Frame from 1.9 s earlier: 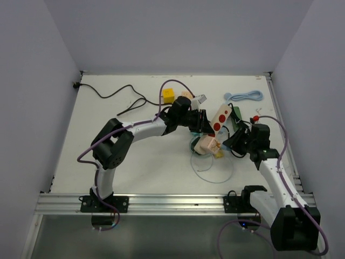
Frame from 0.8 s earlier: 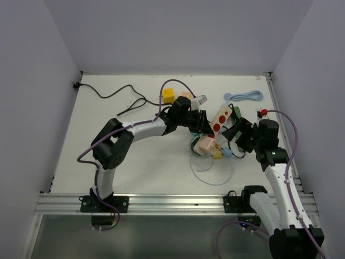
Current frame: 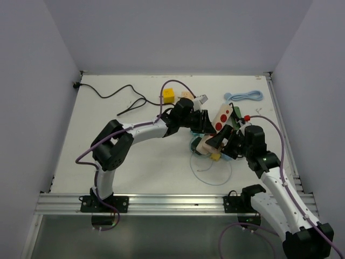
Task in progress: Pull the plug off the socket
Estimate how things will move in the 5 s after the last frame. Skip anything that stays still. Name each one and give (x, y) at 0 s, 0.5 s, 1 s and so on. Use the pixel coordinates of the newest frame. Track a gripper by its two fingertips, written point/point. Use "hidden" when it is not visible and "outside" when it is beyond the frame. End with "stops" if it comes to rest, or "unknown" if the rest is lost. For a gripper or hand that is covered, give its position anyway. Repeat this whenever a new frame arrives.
beige power strip with red sockets: (215, 129) (216, 129) (217, 129) (217, 130) (217, 130) (219, 131) (220, 131) (210, 129) (208, 128) (209, 125) (209, 124)
pink cube plug adapter: (212, 145) (214, 146) (216, 147) (216, 149) (217, 148) (218, 149) (220, 149) (221, 147) (223, 146) (220, 145) (214, 145)
robot's left gripper: (212, 132)/(216, 132) (213, 132)/(217, 133) (214, 131)/(223, 132) (217, 132)/(224, 133) (218, 131)/(223, 132) (220, 131)/(225, 132) (221, 131)/(225, 132) (210, 130)/(214, 131) (210, 129)/(213, 129) (211, 125)/(215, 125) (212, 124)/(215, 124)
robot's right gripper: (207, 141)/(218, 148) (210, 142)/(218, 146) (211, 142)/(219, 146) (212, 144)/(220, 148) (213, 144)/(221, 148) (214, 145)/(224, 149) (216, 144)/(225, 148) (217, 142)/(226, 145) (222, 138)/(232, 142) (215, 141)/(224, 145) (208, 137)/(216, 142)

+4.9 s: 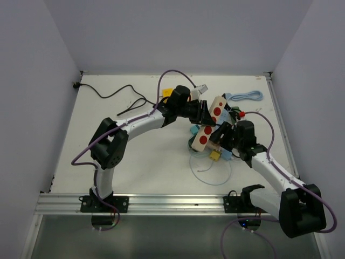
beige power strip with red sockets: (209, 124) (210, 124) (211, 124) (216, 127) (221, 126) (224, 124) (229, 122) (243, 119) (257, 119) (265, 122) (264, 125)
pink cube plug adapter: (215, 144) (209, 153) (198, 162) stops
robot's left gripper: (211, 124)/(215, 124) (212, 124)/(216, 125) (213, 124)/(217, 124) (219, 127)/(223, 127) (223, 127)/(227, 127) (221, 122)/(232, 122) (211, 106)/(225, 108) (178, 107)/(194, 114) (148, 120)/(166, 128) (135, 123)/(154, 130) (133, 122)/(153, 129)
robot's right gripper: (208, 137)/(216, 141) (209, 136)/(220, 142) (217, 135)/(227, 139) (207, 140)/(218, 143) (211, 141)/(219, 143) (217, 138)/(226, 140) (221, 137)/(229, 140) (239, 127)/(248, 131) (262, 117)/(270, 123) (254, 128)/(263, 133) (254, 134)/(263, 138)

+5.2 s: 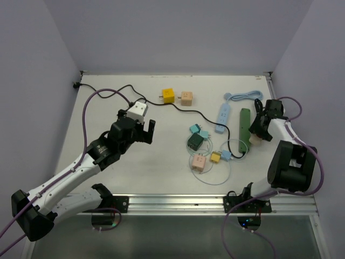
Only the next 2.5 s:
beige power strip with red sockets: (264, 126) (270, 133) (275, 135) stops
robot's left gripper: (133, 122)/(153, 129) (131, 121)/(150, 127) (117, 117)/(137, 120) (102, 115)/(124, 114) stops
robot's right gripper: (253, 132)/(263, 138) (249, 127)/(264, 135) (224, 113)/(241, 118) (211, 123)/(231, 121) (220, 122)/(241, 124) (223, 121)/(244, 124)

